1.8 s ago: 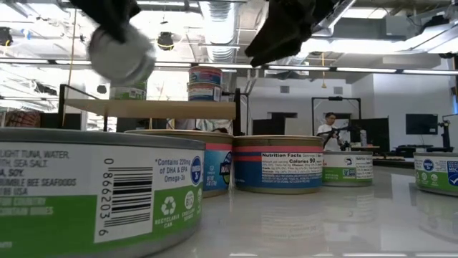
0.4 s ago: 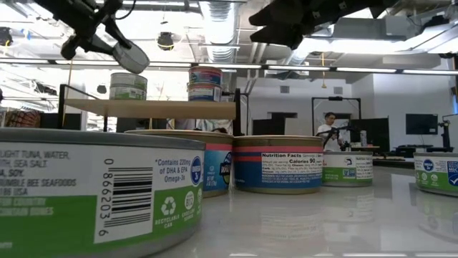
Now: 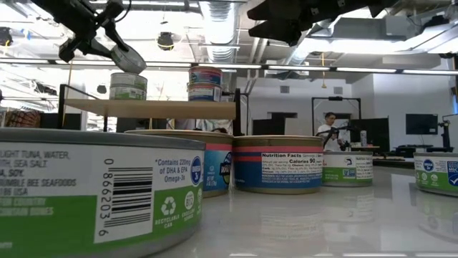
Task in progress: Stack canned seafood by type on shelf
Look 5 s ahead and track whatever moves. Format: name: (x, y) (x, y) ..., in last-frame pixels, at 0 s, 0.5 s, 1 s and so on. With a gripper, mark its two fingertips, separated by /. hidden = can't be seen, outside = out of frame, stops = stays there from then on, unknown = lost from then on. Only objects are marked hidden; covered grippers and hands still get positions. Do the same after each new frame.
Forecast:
green and white tuna can: (129, 59) (133, 62) (134, 65) (131, 68) stops
green and white tuna can: (339, 168) (339, 168) (339, 168) (339, 168) (339, 168) (339, 168) (339, 168) (339, 168) (339, 168) (334, 159) (336, 151)
robot's left gripper: (118, 55)/(125, 49) (121, 63)/(132, 55) (119, 65)/(132, 57) (117, 64)/(131, 57) (114, 62)/(129, 57) (146, 21)/(145, 15) (142, 46)/(123, 34) (158, 74)/(133, 67) (162, 58)/(132, 47) (149, 37)/(123, 18) (139, 37)/(113, 21)
robot's right gripper: (248, 15)/(248, 32) (248, 15)/(248, 31) (248, 14)/(248, 31) (248, 14)/(248, 31) (248, 13)/(247, 30) (248, 10)/(246, 28) (258, 55)/(257, 74) (330, 114)/(325, 129) (329, 147)/(326, 155) (330, 161)/(330, 162) (327, 166)/(327, 166)

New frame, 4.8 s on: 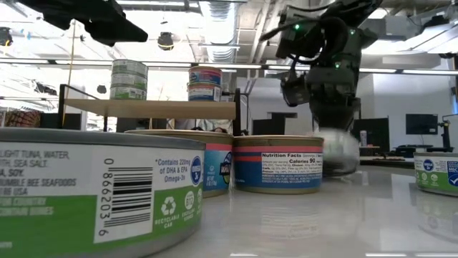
green and white tuna can: (331, 153) (344, 149) (360, 147) (385, 145) (346, 115) (243, 34) (209, 15) (204, 13) (203, 6) (180, 3) hidden
robot's left gripper: (141, 32)/(115, 14) (135, 47)/(109, 34) (132, 53)/(107, 40) (127, 5)/outside (125, 12)/outside outside outside outside/(183, 0) (187, 0)/(183, 8) outside/(170, 4) outside
robot's right gripper: (327, 164)/(327, 164) (327, 146)/(328, 146) (357, 99)/(353, 109) (385, 147)/(381, 144) (350, 122)/(344, 117) (229, 14)/(231, 10) (202, 16)/(205, 11) (198, 0)/outside outside outside (243, 26)/(254, 19)

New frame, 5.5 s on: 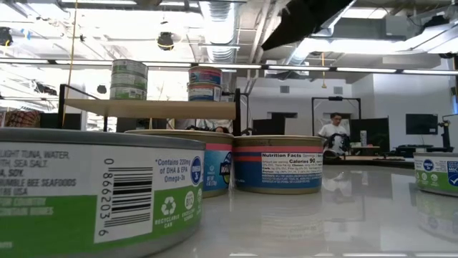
green and white tuna can: hidden hidden hidden (122, 42) (128, 47) (132, 51) (132, 51) (132, 52) (132, 55) stops
robot's left gripper: outside outside (123, 17)/(122, 25) (117, 35)/(113, 42) (128, 41)/(123, 47) (123, 50)/(119, 57) (123, 49)/(115, 60) (125, 44)/(115, 55) (121, 48)/(111, 58) (122, 42)/(113, 51) (135, 33)/(120, 30)
robot's right gripper: (262, 49)/(271, 43) (262, 40)/(270, 43) (262, 31)/(269, 38) (260, 31)/(268, 38) (259, 26)/(267, 34) (259, 26)/(267, 34) (258, 26)/(266, 34) (257, 30)/(266, 37) (256, 28)/(265, 35) (257, 29)/(266, 36) (263, 29)/(269, 39)

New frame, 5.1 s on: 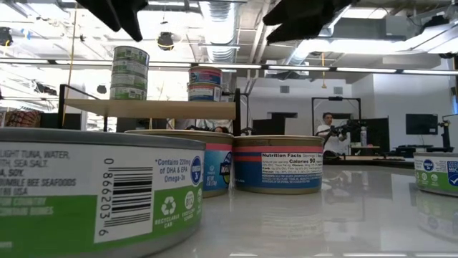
blue and pink salmon can: (278, 164) (278, 164) (278, 164) (278, 164) (278, 164) (278, 164) (278, 164) (286, 156) (296, 146) (271, 147) (282, 146)
robot's left gripper: (134, 37)/(116, 30) (182, 30)/(150, 13) outside outside (153, 21)/outside (189, 59)/(160, 34) (162, 28)/(128, 4) outside (132, 1)/outside (134, 29)/(104, 3) (138, 18)/outside
robot's right gripper: (263, 27)/(266, 43) (315, 63)/(304, 88) (312, 13)/(303, 50) (309, 49)/(309, 89) (330, 78)/(319, 111) (301, 110)/(300, 124) (293, 138)/(295, 151) (295, 154)/(297, 157) (317, 171)/(318, 171) (299, 106)/(298, 109) (278, 94)/(286, 107)

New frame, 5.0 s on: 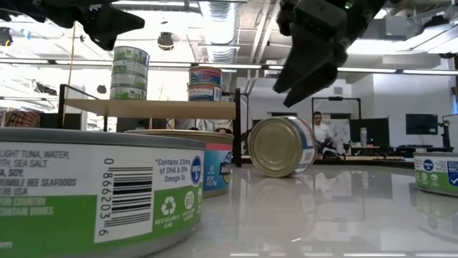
blue and pink salmon can: (282, 146) (287, 147) (234, 147) (207, 147) (199, 147) (201, 147) (203, 146) (201, 146) (199, 146) (197, 146) (202, 111)
robot's left gripper: (138, 18)/outside (135, 19)/outside (138, 16)/outside (147, 62)/(142, 49) (166, 94)/(166, 94) (159, 83)/(157, 86) (155, 72)/(150, 80) (141, 53)/(134, 56) (137, 56)/(129, 60) (136, 56)/(129, 60) (134, 60)/(127, 63)
robot's right gripper: (278, 94)/(286, 107) (291, 134)/(294, 136) (291, 134)/(291, 134) (271, 108)/(271, 108) (262, 128)/(267, 125) (224, 121)/(236, 122) (222, 108)/(243, 109) (198, 125)/(222, 124) (191, 127)/(221, 126) (195, 141)/(219, 137) (200, 143)/(213, 137)

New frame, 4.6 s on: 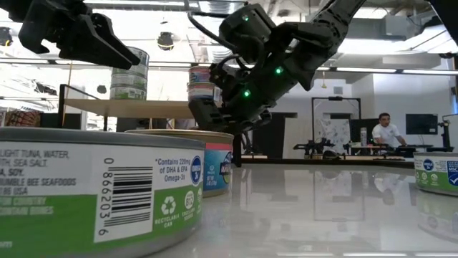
blue and pink salmon can: (196, 146) (204, 102) (211, 59) (215, 35) (214, 42) (213, 48) (211, 53) (207, 55) stops
robot's left gripper: (136, 57)/(129, 61) (133, 57)/(124, 59) outside outside outside outside (118, 0)/outside (117, 1)/outside stops
robot's right gripper: (197, 141)/(218, 137) (198, 134)/(209, 127) (211, 27)/(219, 16) (221, 48)/(224, 33) (219, 53)/(218, 37) (220, 58)/(218, 40) (219, 57)/(217, 37) (220, 66)/(218, 47) (222, 68)/(220, 49) stops

